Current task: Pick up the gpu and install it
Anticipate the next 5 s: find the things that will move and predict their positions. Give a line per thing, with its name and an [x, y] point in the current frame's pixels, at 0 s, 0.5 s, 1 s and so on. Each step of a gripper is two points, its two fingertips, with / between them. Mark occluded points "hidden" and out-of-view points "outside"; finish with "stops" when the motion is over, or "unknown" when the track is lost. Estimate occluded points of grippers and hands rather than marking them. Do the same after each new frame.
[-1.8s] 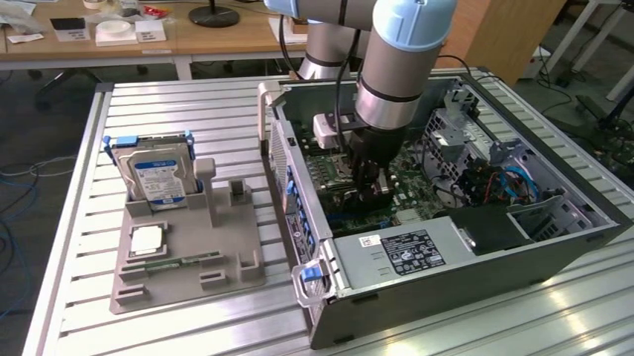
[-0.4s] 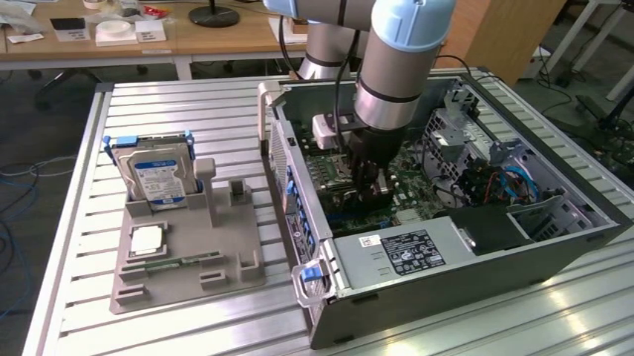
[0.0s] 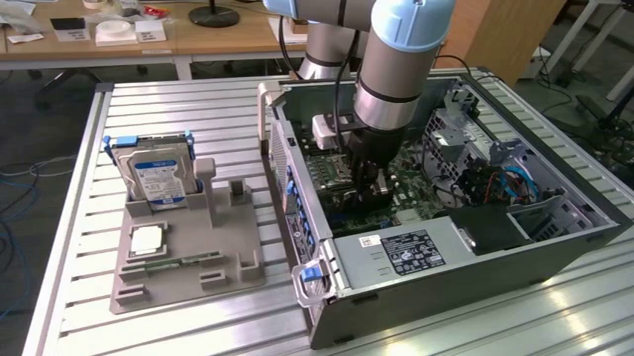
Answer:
gripper: [354, 196]/[357, 203] [354, 196]/[357, 203] [354, 196]/[357, 203] [353, 194]/[357, 205] [353, 192]/[359, 206] [353, 192]/[359, 206] [354, 189]/[360, 203] [356, 183]/[362, 197] [357, 177]/[364, 191] [359, 172]/[365, 186] [360, 167]/[367, 181]

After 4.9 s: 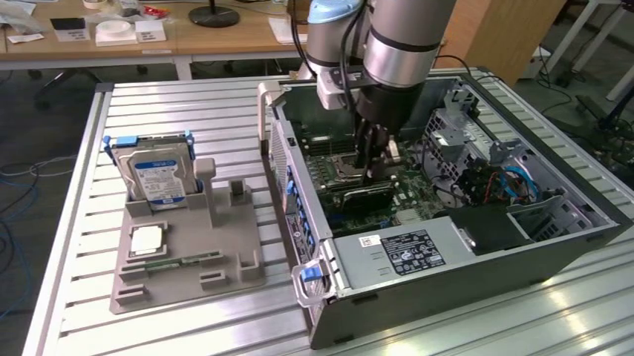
gripper: [360, 168]/[366, 182] [361, 162]/[368, 176] [363, 158]/[369, 172] [363, 158]/[369, 172] [363, 158]/[369, 172] [363, 158]/[369, 172] [365, 163]/[367, 167] [366, 165]/[366, 165] [366, 165]/[366, 165] [365, 169]/[365, 169] [363, 172]/[364, 173]

